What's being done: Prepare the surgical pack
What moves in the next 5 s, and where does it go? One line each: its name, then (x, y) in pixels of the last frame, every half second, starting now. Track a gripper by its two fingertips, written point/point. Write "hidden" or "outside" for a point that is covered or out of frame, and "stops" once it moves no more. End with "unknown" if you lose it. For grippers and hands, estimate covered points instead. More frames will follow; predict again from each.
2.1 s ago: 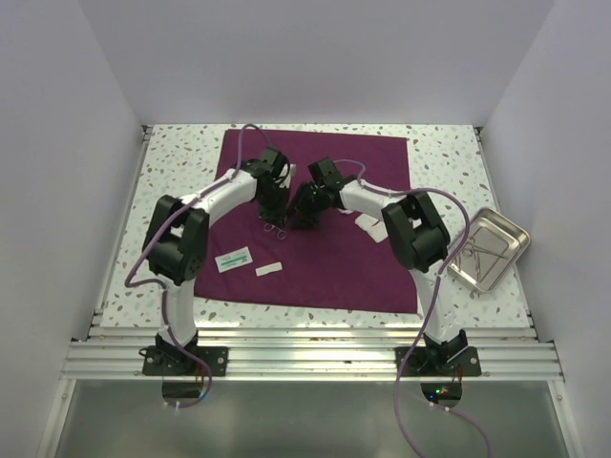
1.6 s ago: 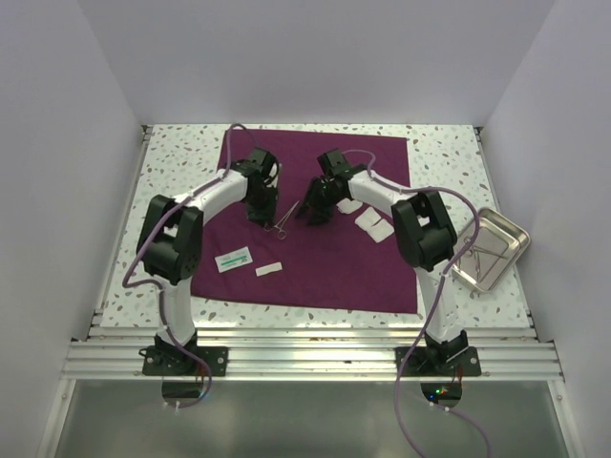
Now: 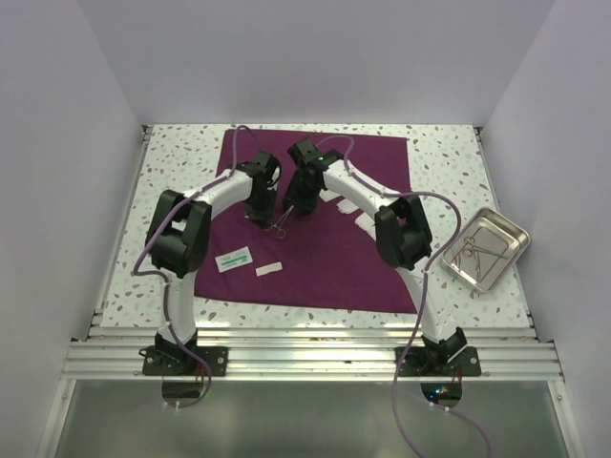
steel ring-handled forceps: (281, 222) (284, 222) (294, 219) (308, 215) (322, 212) (429, 241) (466, 255) stops
robot's left gripper: (265, 226)/(265, 226) (269, 226)/(269, 226) (273, 223)/(273, 223) (273, 224)/(273, 224) (261, 205)/(275, 206) (257, 222)/(270, 223) (258, 227)/(274, 231) (245, 234)/(262, 238) (279, 233)/(290, 236) (291, 225)/(303, 227) (307, 216)/(321, 221)
robot's right gripper: (285, 211)/(296, 216) (283, 221)/(293, 226) (282, 221)/(293, 226) (286, 223)/(288, 225) (300, 221)/(302, 222) (461, 232)/(463, 233) (468, 247)/(477, 254) (437, 224)/(452, 233) (385, 232)/(393, 238) (380, 231)/(389, 239) (381, 233)/(393, 242)

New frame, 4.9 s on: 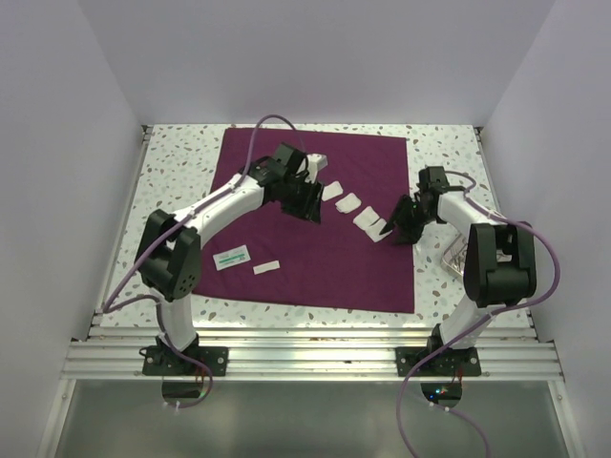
white gauze pad: (329, 191) (329, 191) (329, 191) hidden hidden hidden hidden (338, 200) (341, 202) (346, 203) (347, 203)
robot's left gripper: (306, 217)/(319, 221) (318, 202)/(332, 207) (319, 184)/(332, 192) (334, 186)/(344, 195) (329, 190)/(338, 198) (332, 191)/(335, 194) (336, 186)/(336, 186) (340, 200)/(340, 200) (345, 202)/(345, 202) (350, 203)/(350, 203) (348, 202)/(354, 205)

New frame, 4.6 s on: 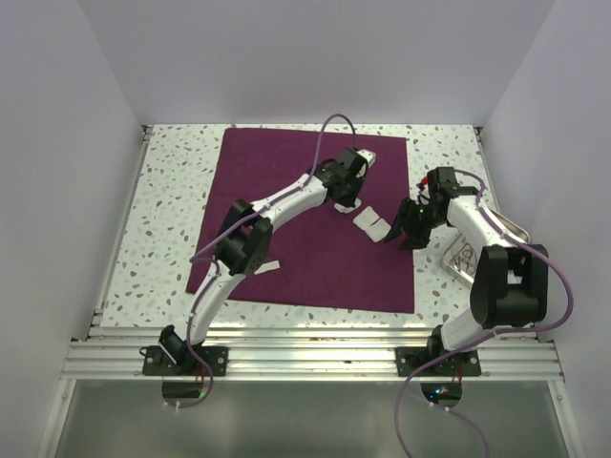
robot's left gripper: (350, 203)/(350, 203) (346, 201)/(355, 205) (337, 198)/(349, 204) (342, 206)/(350, 215) (344, 205)/(351, 214) (344, 206)/(349, 213) (344, 207)/(346, 210) (348, 203)/(348, 203) (348, 191)/(348, 191) (350, 199)/(350, 199) (349, 204)/(349, 204)
robot's right gripper: (386, 240)/(398, 247) (384, 239)/(397, 247) (384, 240)/(397, 247) (383, 240)/(395, 247) (383, 242)/(395, 249) (383, 242)/(395, 249) (382, 243)/(395, 250) (381, 234)/(393, 242) (374, 218)/(383, 229) (359, 205)/(371, 228) (360, 192)/(371, 218)

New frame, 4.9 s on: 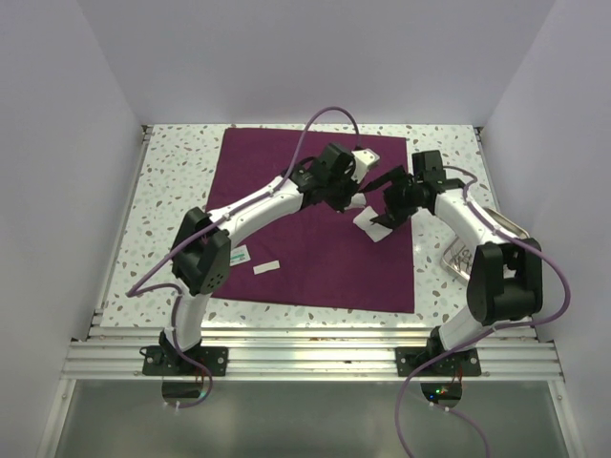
white gauze pad: (354, 200) (355, 202) (356, 203) (353, 205) (410, 216) (451, 234) (456, 253) (459, 258) stops
white gauze pad: (354, 201) (355, 203) (356, 204) (353, 206) (410, 217) (451, 235) (456, 253) (459, 258) stops
robot's left gripper: (349, 203)/(349, 203) (351, 205)/(351, 205) (351, 206)/(351, 206) (347, 208)/(353, 214) (293, 192)/(305, 199) (297, 214)/(307, 220) (296, 213)/(306, 219) (297, 215)/(307, 221) stops
robot's right gripper: (360, 192)/(371, 219) (347, 194)/(358, 218) (349, 198)/(356, 214) (351, 204)/(351, 204) (393, 212)/(393, 212) (457, 229)/(457, 230) (453, 249)/(454, 250) (450, 250)/(458, 261) (461, 255)/(472, 267) (464, 262)/(465, 264) (470, 257)/(470, 257)

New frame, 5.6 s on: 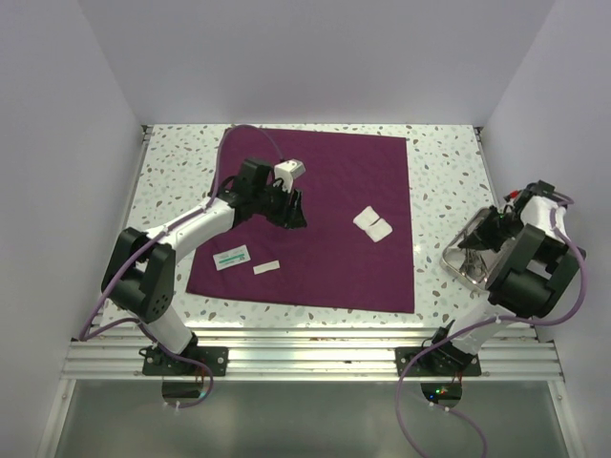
white gauze pad: (379, 230) (379, 230) (379, 230) (379, 230) (379, 230) (379, 230) (378, 228) (377, 224) (376, 215) (373, 204) (362, 209)
robot's left gripper: (296, 219)/(306, 224) (295, 218)/(304, 223) (293, 217)/(303, 222) (298, 221)/(308, 226) (328, 210)/(339, 215) (321, 211)/(333, 214) (320, 205)/(332, 209) (318, 207)/(330, 210) (316, 208)/(327, 211) stops
robot's right gripper: (460, 246)/(460, 246) (458, 254)/(458, 254) (460, 258)/(466, 263) (444, 221)/(455, 228) (391, 212)/(400, 219) (382, 227)/(389, 235) (380, 226)/(385, 233) (381, 221)/(386, 226) (383, 220)/(384, 220) (383, 201)/(383, 201) (369, 205)/(369, 205)

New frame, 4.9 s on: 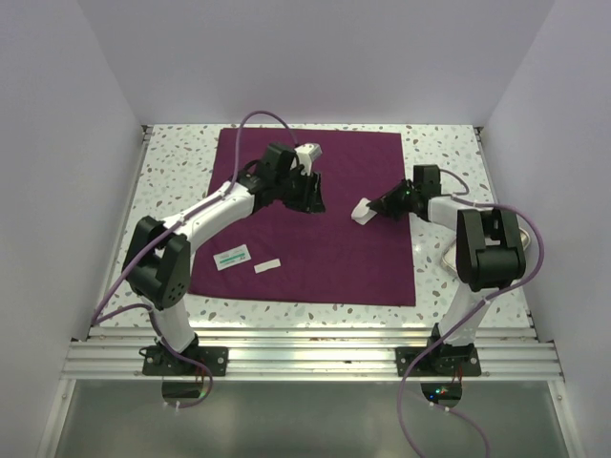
white gauze pad: (364, 213) (364, 213) (364, 213) (364, 213) (363, 212) (375, 199) (424, 213) (454, 244) (454, 258) stops
white gauze pad: (362, 209) (364, 210) (364, 212) (364, 212) (363, 211) (374, 199) (424, 212) (454, 243) (454, 257) stops
robot's left gripper: (313, 206)/(324, 209) (311, 205)/(322, 208) (309, 203)/(320, 206) (309, 204)/(320, 206) (309, 204)/(320, 206) (306, 207)/(316, 210) (294, 223)/(305, 227) (292, 228)/(302, 233) (290, 226)/(301, 231) (289, 230)/(299, 234) (266, 231)/(280, 234)
robot's right gripper: (368, 206)/(368, 206) (371, 206)/(372, 206) (371, 210)/(375, 215) (370, 215)/(374, 220) (363, 213)/(366, 218) (367, 201)/(367, 201) (455, 214)/(455, 214) (456, 251)/(456, 251) (453, 262)/(453, 262) (456, 261)/(456, 261) (463, 243)/(475, 252)

